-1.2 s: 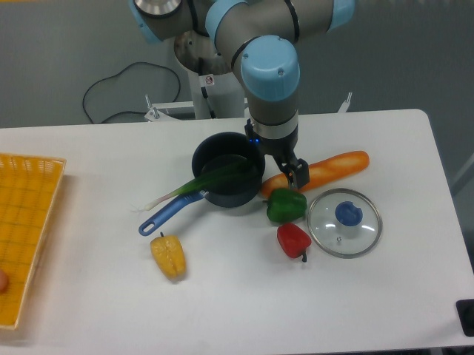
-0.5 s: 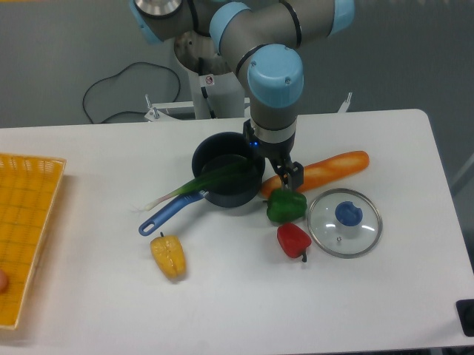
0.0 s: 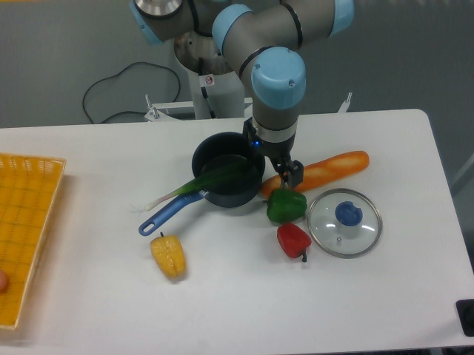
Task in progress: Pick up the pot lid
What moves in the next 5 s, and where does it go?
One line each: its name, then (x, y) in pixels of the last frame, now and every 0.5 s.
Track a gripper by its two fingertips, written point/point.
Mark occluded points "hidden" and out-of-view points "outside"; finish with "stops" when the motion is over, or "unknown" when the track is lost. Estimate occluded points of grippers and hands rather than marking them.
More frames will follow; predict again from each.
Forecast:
gripper: (284, 183)/(258, 154) (288, 183)/(260, 154) (309, 184)/(278, 156) (335, 192)/(301, 167) (358, 188)/(321, 166) (358, 202)/(323, 180) (357, 211)/(323, 189) (371, 222)/(337, 200) (366, 225)/(332, 203) stops

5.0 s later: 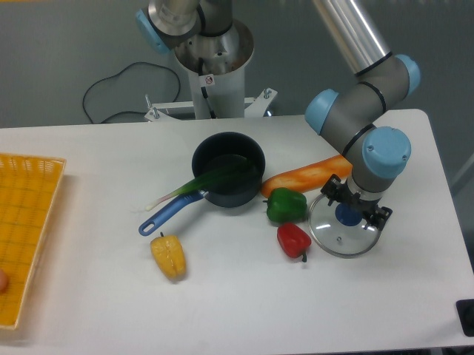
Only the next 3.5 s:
glass pot lid with blue knob: (344, 223) (344, 223) (344, 223) (344, 223) (348, 223) (349, 216) (331, 209) (305, 205)
gripper: (365, 225)/(332, 203) (367, 224)/(334, 203) (365, 225)/(332, 204) (361, 224)/(335, 207) (359, 222)/(339, 209) (363, 216)/(343, 202) (353, 205)/(333, 188) (318, 206)/(299, 187)

